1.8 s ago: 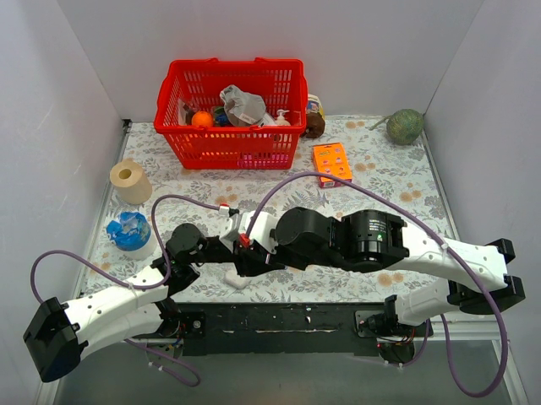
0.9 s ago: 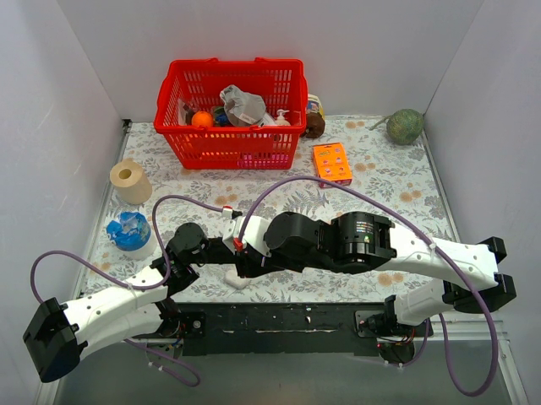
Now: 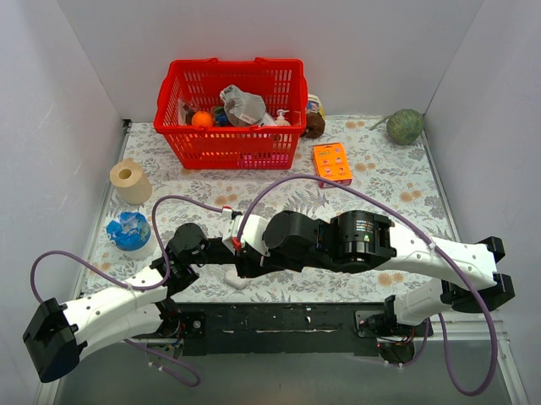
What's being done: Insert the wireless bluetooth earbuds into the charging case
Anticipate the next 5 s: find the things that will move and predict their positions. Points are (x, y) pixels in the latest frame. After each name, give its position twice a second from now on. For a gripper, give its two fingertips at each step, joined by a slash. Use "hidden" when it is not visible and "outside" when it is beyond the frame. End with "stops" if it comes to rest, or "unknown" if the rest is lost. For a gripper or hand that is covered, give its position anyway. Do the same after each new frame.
purple charging case: hidden hidden (270, 247) (247, 240) (240, 239) (235, 238) (237, 237) (241, 233) (265, 226) (276, 226) (283, 221)
first purple earbud: hidden hidden (264, 249) (241, 245) (234, 245) (229, 244) (231, 242) (235, 239) (259, 231) (271, 230) (278, 224)
second purple earbud: hidden hidden (283, 265) (283, 265) (283, 265) (284, 264) (286, 260) (287, 248) (286, 235) (287, 235) hidden
robot's left gripper: (285, 256)/(285, 266) (285, 254)/(285, 264) (281, 252)/(281, 262) (255, 241)/(258, 251) (248, 239)/(251, 248) (246, 241)/(249, 250) (246, 241)/(250, 250) (250, 234)/(255, 242) (274, 228)/(278, 235) (282, 233)/(286, 239) (295, 225)/(297, 232)
robot's right gripper: (275, 251)/(275, 251) (272, 254)/(274, 247) (285, 224)/(292, 212) (298, 259)/(304, 254) (285, 262)/(293, 259) (284, 262)/(293, 259) (288, 260)/(290, 259) (290, 244)/(292, 243) (288, 222)/(290, 220) (286, 230)/(288, 229) (286, 221)/(289, 220)

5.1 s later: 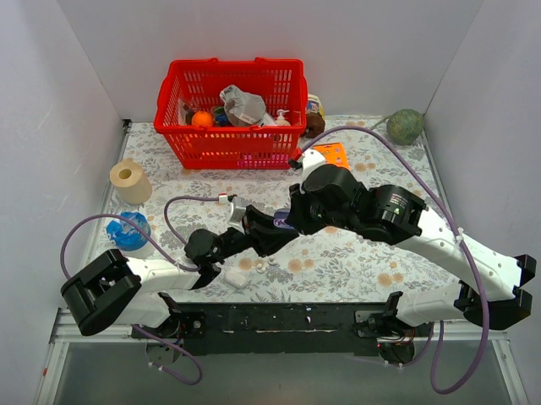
purple charging case: (285, 219) (284, 219) (282, 218) (282, 219) (273, 227) (267, 238) (273, 250) (275, 255) (274, 256) stops
first purple earbud: (280, 223) (279, 222) (276, 221) (276, 222) (267, 229) (260, 239) (266, 250) (268, 254) (267, 255) stops
second purple earbud: hidden hidden (288, 222) (289, 221) (280, 228) (273, 239) (279, 251) (281, 256) (281, 256) hidden hidden
robot's left gripper: (296, 225)/(298, 232) (296, 225)/(298, 233) (293, 223)/(295, 231) (292, 224)/(294, 232) (270, 227)/(270, 237) (278, 246)/(278, 254) (280, 262)/(279, 268) (283, 265)/(282, 271) (283, 267)/(281, 273) (281, 270)/(279, 276) (280, 271)/(279, 277)
robot's right gripper: (289, 219)/(291, 218) (293, 220)/(295, 219) (290, 216)/(296, 213) (288, 209)/(299, 205) (300, 218)/(309, 206) (289, 233)/(296, 213) (294, 260)/(296, 241) (286, 270)/(286, 258) (282, 265)/(282, 256) (279, 266)/(279, 258) (278, 265)/(278, 262)

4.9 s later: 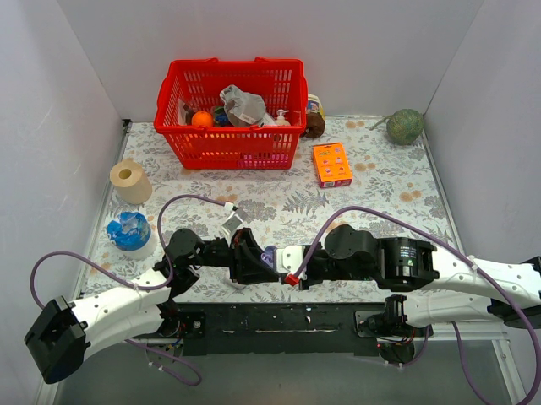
robot's right gripper: (278, 266)/(278, 261) (278, 263)/(278, 263) (277, 261)/(277, 259) (278, 265)/(278, 258) (278, 262)/(279, 255) (279, 253)/(280, 246) (280, 252)/(282, 244) (278, 256)/(280, 247) (277, 256)/(279, 249) (276, 252)/(276, 251) (275, 250)/(275, 250)

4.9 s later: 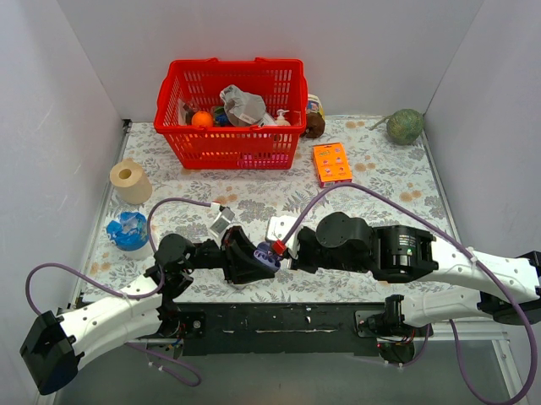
purple charging case: (267, 256) (261, 247) (256, 239) (254, 238) (254, 239) (254, 240) (255, 241) (257, 243) (258, 244) hidden hidden
first purple earbud: (260, 256) (255, 249) (249, 243) (248, 242) (247, 243) (247, 244) (249, 246) (251, 248) (251, 248) hidden hidden
second purple earbud: (272, 260) (268, 251) (263, 244) (262, 242) (261, 243) (261, 244) hidden hidden hidden hidden hidden
robot's left gripper: (276, 266)/(275, 273) (270, 254)/(271, 262) (266, 241)/(267, 251) (266, 239)/(267, 250) (265, 240)/(266, 251) (265, 242)/(267, 253) stops
robot's right gripper: (276, 251)/(276, 251) (275, 241)/(275, 241) (269, 248)/(269, 248) (266, 242)/(266, 242) (268, 239)/(268, 239) (267, 237)/(267, 237) (266, 241)/(266, 241) (268, 244)/(268, 244) (271, 246)/(271, 246) (271, 251)/(271, 251) (268, 247)/(268, 247)

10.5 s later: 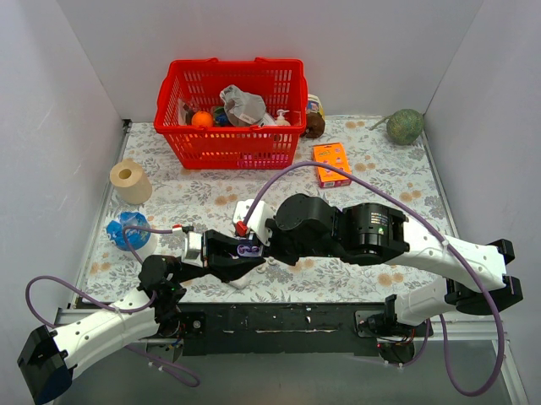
purple charging case: (251, 246) (251, 247) (250, 247) (250, 247) (249, 245) (248, 241) (245, 230) (242, 218) stops
first purple earbud: (244, 251) (244, 251) (243, 251) (243, 251) (242, 249) (241, 246) (239, 236) (237, 225) stops
second purple earbud: (256, 251) (256, 251) (255, 251) (255, 251) (254, 249) (254, 246) (251, 234) (249, 223) hidden hidden hidden
robot's left gripper: (263, 246)/(264, 257) (263, 246)/(264, 257) (262, 246)/(263, 257) (262, 245)/(263, 256) (261, 244)/(262, 255) (260, 242)/(262, 253) (257, 228)/(260, 238) (254, 215)/(259, 225) stops
robot's right gripper: (262, 246)/(262, 246) (263, 247)/(263, 247) (263, 247)/(263, 247) (263, 246)/(263, 246) (271, 250)/(272, 246) (267, 257)/(277, 224) (260, 231)/(287, 208) (250, 213)/(281, 197) (237, 213)/(269, 198) (241, 213)/(272, 199) (243, 213)/(273, 200)

